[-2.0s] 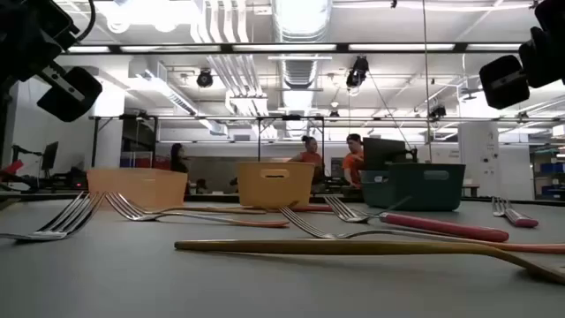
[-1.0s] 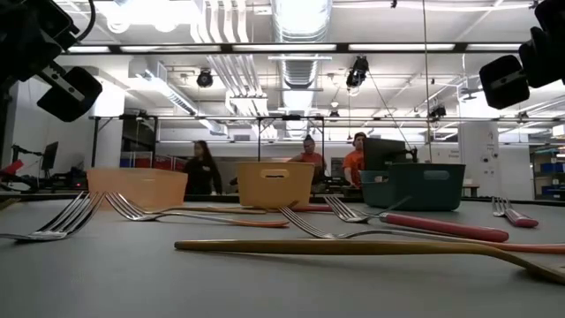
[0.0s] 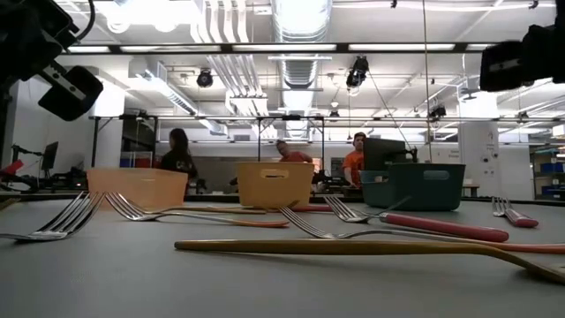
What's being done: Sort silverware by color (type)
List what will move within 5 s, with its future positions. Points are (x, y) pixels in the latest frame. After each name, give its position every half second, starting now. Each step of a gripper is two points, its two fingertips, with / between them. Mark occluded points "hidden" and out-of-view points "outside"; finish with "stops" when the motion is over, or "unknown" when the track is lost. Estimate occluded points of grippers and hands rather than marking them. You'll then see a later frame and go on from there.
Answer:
robot's left gripper: (27, 17)/(27, 17) (137, 56)/(137, 56) (129, 70)/(129, 70) (142, 57)/(142, 57) (139, 6)/(139, 6) (171, 7)/(171, 7) (185, 36)/(185, 36) (186, 37)/(186, 37) (187, 38)/(187, 38) stops
robot's right gripper: (555, 51)/(534, 59) (456, 65)/(451, 75) (435, 90)/(434, 99) (413, 81)/(416, 90) (388, 80)/(391, 89) (391, 107)/(395, 113) (362, 129)/(367, 133) (367, 171)/(371, 175) (410, 180)/(417, 182) (391, 205)/(412, 207) (401, 240)/(415, 237)

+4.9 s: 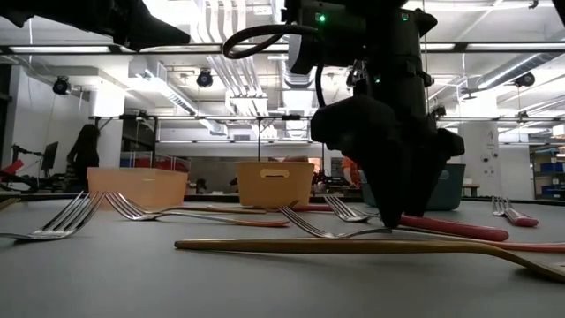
pink-handled fork: (417, 221) (418, 220) (411, 193) (408, 172) (404, 150) (400, 128) (403, 140) (409, 150) (421, 160) (417, 163) (413, 164)
robot's right gripper: (399, 240)/(416, 237) (397, 236)/(399, 236) (388, 194)/(391, 194) (356, 136)/(358, 137) (374, 125)/(376, 125) (397, 133)/(399, 133) (403, 145)/(405, 146) (411, 154)/(412, 154) (423, 164)/(424, 164) (417, 167)/(418, 167) (413, 168)/(415, 168)

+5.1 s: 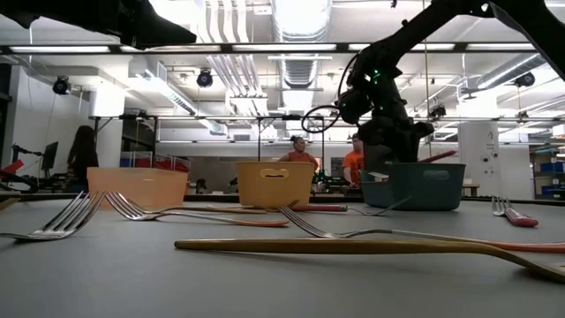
pink-handled fork: (412, 164) (411, 164) (411, 174) (413, 178) (413, 179) (413, 179) hidden hidden hidden hidden hidden
robot's left gripper: (196, 40)/(196, 40) (196, 40)/(196, 40) (196, 40)/(196, 40) (196, 40)/(196, 40) (196, 40)/(196, 40) (196, 40)/(196, 40) (196, 42)/(196, 42) (196, 39)/(196, 39) (196, 37)/(196, 37) (201, 104)/(201, 104) (210, 147)/(210, 147)
robot's right gripper: (412, 168)/(414, 168) (411, 170)/(412, 170) (411, 179)/(413, 179) (413, 184)/(415, 184) (412, 189)/(414, 189) (409, 189)/(414, 189) (396, 172)/(402, 173) (343, 114)/(346, 116) (350, 65)/(351, 72) (345, 70)/(345, 76) (339, 84)/(338, 88)

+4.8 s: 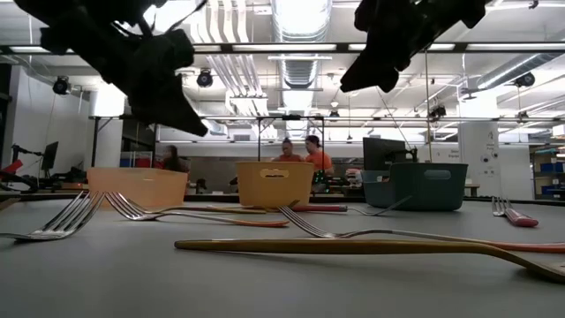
gold fork: (192, 208) (192, 208) (192, 208) (192, 208) (190, 209) (178, 197) (180, 197) (182, 208) stops
robot's left gripper: (206, 134)/(206, 134) (210, 167)/(210, 167) (218, 187)/(218, 188) (219, 211)/(219, 215) (215, 213)/(215, 213) (199, 199)/(198, 199) (202, 200)/(202, 200) (204, 205)/(201, 207) (162, 192)/(159, 193) (159, 204)/(158, 204) (224, 184)/(224, 184)

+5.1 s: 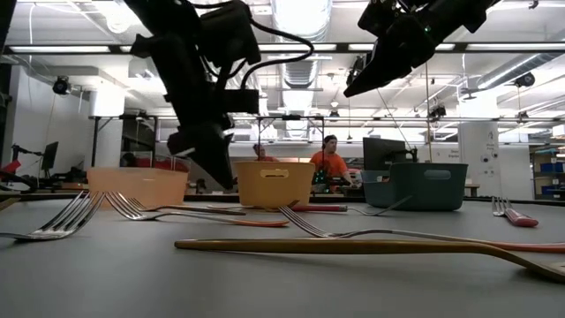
gold fork: (182, 208) (182, 208) (182, 208) (182, 208) (167, 210) stops
robot's left gripper: (230, 185)/(230, 185) (229, 200)/(229, 200) (226, 202)/(226, 202) (220, 206)/(220, 206) (182, 210)/(182, 210) (176, 190)/(176, 190) (151, 190)/(158, 191) (141, 191)/(162, 192) (147, 197)/(167, 198) (144, 205)/(164, 207) (152, 206)/(164, 207)

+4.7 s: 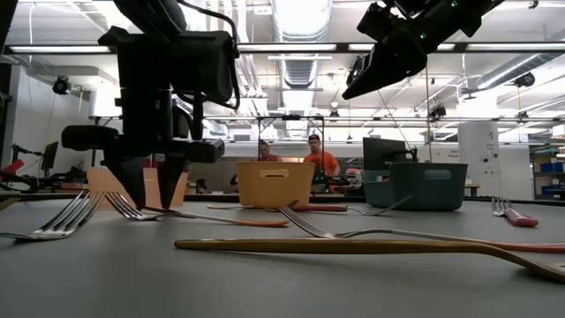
gold fork: (161, 210) (165, 209) (169, 208) (165, 209) (162, 209) (161, 210) (161, 211) (160, 208) (163, 190) (142, 133) (129, 116)
orange-handled fork: (197, 216) (197, 216) (197, 216) (197, 216) (197, 216) (192, 216) (187, 216) stops
robot's left gripper: (146, 206)/(165, 208) (157, 205)/(167, 206) (167, 201)/(175, 203) (159, 195)/(172, 195) (155, 203)/(183, 202) (157, 212)/(180, 212) (165, 212)/(175, 212) (172, 210)/(172, 210) (178, 186)/(179, 186) (158, 135)/(158, 135) (149, 119)/(149, 119)

